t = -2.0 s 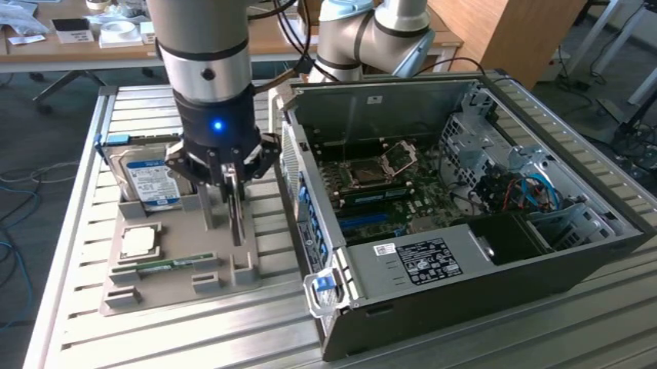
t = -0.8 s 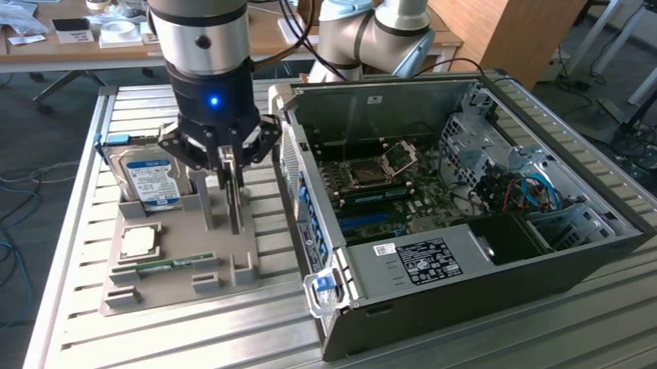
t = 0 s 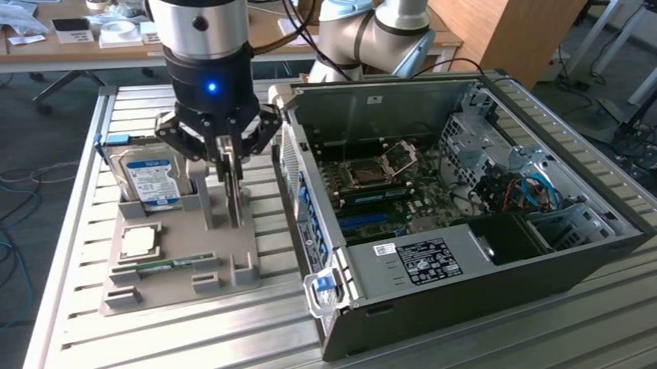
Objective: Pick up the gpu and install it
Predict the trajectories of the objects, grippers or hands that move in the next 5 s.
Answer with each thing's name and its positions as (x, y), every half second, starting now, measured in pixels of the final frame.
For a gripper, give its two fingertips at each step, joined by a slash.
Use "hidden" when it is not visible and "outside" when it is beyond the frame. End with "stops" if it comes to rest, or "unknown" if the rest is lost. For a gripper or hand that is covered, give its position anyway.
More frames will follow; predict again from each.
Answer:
graphics card: (231, 183) (230, 178) (230, 172) (229, 166) (229, 162) (228, 159) (228, 157) stops
gripper: (238, 176)/(225, 177) (238, 170)/(224, 172) (237, 165)/(223, 166) (236, 160)/(222, 161) (236, 156)/(221, 157) (235, 153)/(221, 155) (235, 152)/(221, 153) stops

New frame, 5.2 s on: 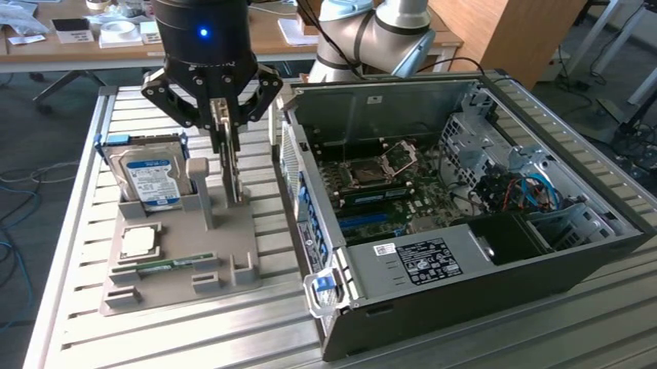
graphics card: (227, 153) (226, 147) (225, 141) (224, 135) (224, 130) (223, 127) (222, 124) (222, 122) (221, 119) stops
gripper: (235, 148)/(220, 150) (234, 147)/(220, 148) (234, 140)/(219, 141) (233, 133)/(217, 134) (232, 127)/(216, 128) (231, 123)/(216, 124) (231, 121)/(215, 122) (231, 119)/(215, 121) (231, 119)/(215, 120) (231, 117)/(215, 118) (230, 114)/(214, 115)

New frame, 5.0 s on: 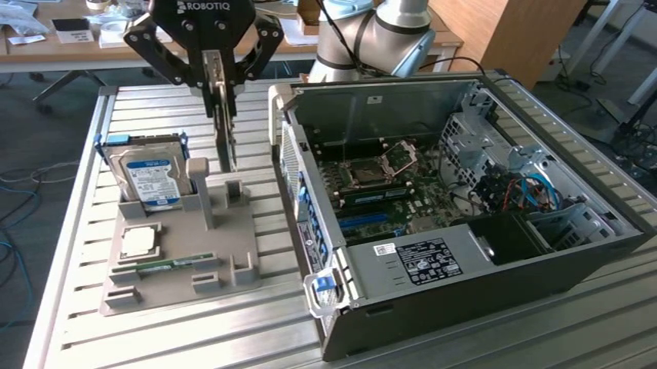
graphics card: (221, 115) (221, 114) (226, 113) (234, 113) (251, 111) (267, 109) (284, 108) (299, 107) (313, 106) (326, 105) (337, 105)
gripper: (230, 114)/(214, 115) (230, 113)/(214, 115) (233, 113)/(217, 114) (243, 112)/(227, 113) (257, 111)/(242, 112) (274, 109)/(259, 111) (290, 108)/(275, 109) (303, 107)/(289, 108) (317, 106)/(303, 107) (329, 105)/(315, 106) (339, 104)/(326, 105)

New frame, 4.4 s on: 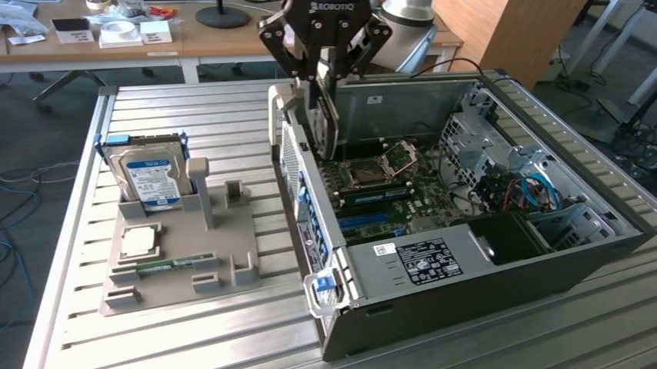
graphics card: (323, 106) (335, 105) (346, 105) (358, 104) (370, 104) (380, 102) (389, 101) (398, 99) (408, 98) (418, 97) (426, 97)
gripper: (326, 105)/(312, 106) (337, 104)/(323, 105) (349, 103)/(336, 104) (362, 101)/(348, 102) (374, 100)/(361, 101) (384, 99)/(371, 100) (394, 98)/(381, 99) (404, 98)/(391, 99) (414, 97)/(402, 98) (424, 96)/(412, 97) (434, 95)/(422, 96)

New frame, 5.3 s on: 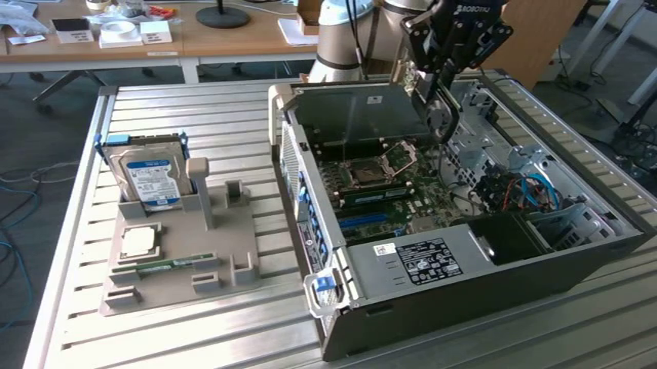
graphics card: (431, 96) (432, 96) (436, 95) (447, 94) (458, 93) (464, 93) (470, 92) (476, 91) stops
gripper: (437, 95)/(426, 95) (437, 94)/(426, 95) (443, 94)/(431, 95) (455, 93)/(444, 94) (468, 92)/(457, 93) (479, 91)/(468, 92) (485, 91)/(474, 91) stops

